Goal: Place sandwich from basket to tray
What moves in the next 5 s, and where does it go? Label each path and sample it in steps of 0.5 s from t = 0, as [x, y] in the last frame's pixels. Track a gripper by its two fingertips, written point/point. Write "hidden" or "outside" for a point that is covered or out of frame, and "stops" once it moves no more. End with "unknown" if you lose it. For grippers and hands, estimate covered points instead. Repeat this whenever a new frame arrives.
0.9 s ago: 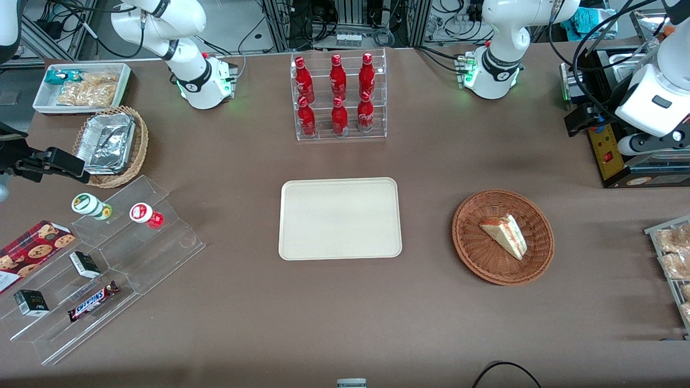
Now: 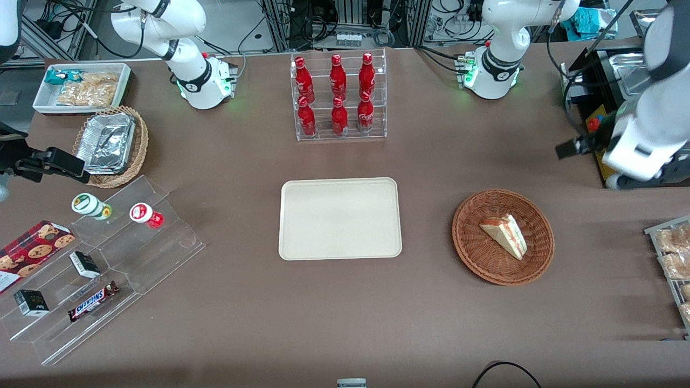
triangular sandwich: [505, 235] [505, 235] [505, 235] [505, 235] [505, 235] [486, 229] [411, 227] [349, 218] [334, 210] stops
gripper: [562, 155]/[604, 142] [531, 219]/[557, 195] [512, 244]/[530, 218] [501, 240]/[517, 216] [496, 235]/[508, 218] [490, 226]/[496, 219] [401, 209]/[409, 205] [343, 204]/[351, 203] [331, 198]/[340, 198] [331, 199]/[343, 199] [328, 193]/[359, 193]

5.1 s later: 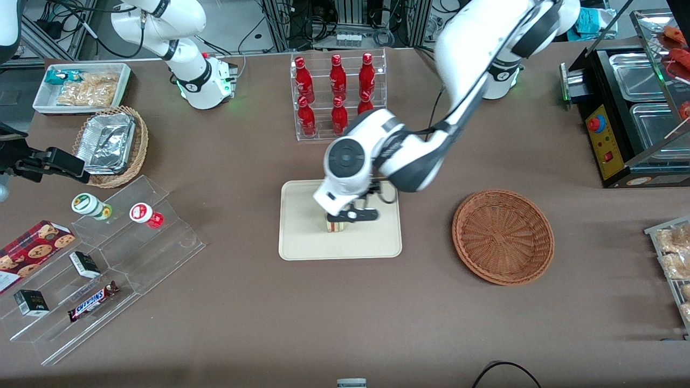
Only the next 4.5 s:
gripper: [341, 196]/[372, 194] [444, 206]/[479, 204] [543, 165]/[584, 157] [572, 146]/[615, 135] [574, 147]/[619, 136] [572, 148]/[616, 137] [568, 153]/[612, 142] [564, 152]/[609, 142] stops

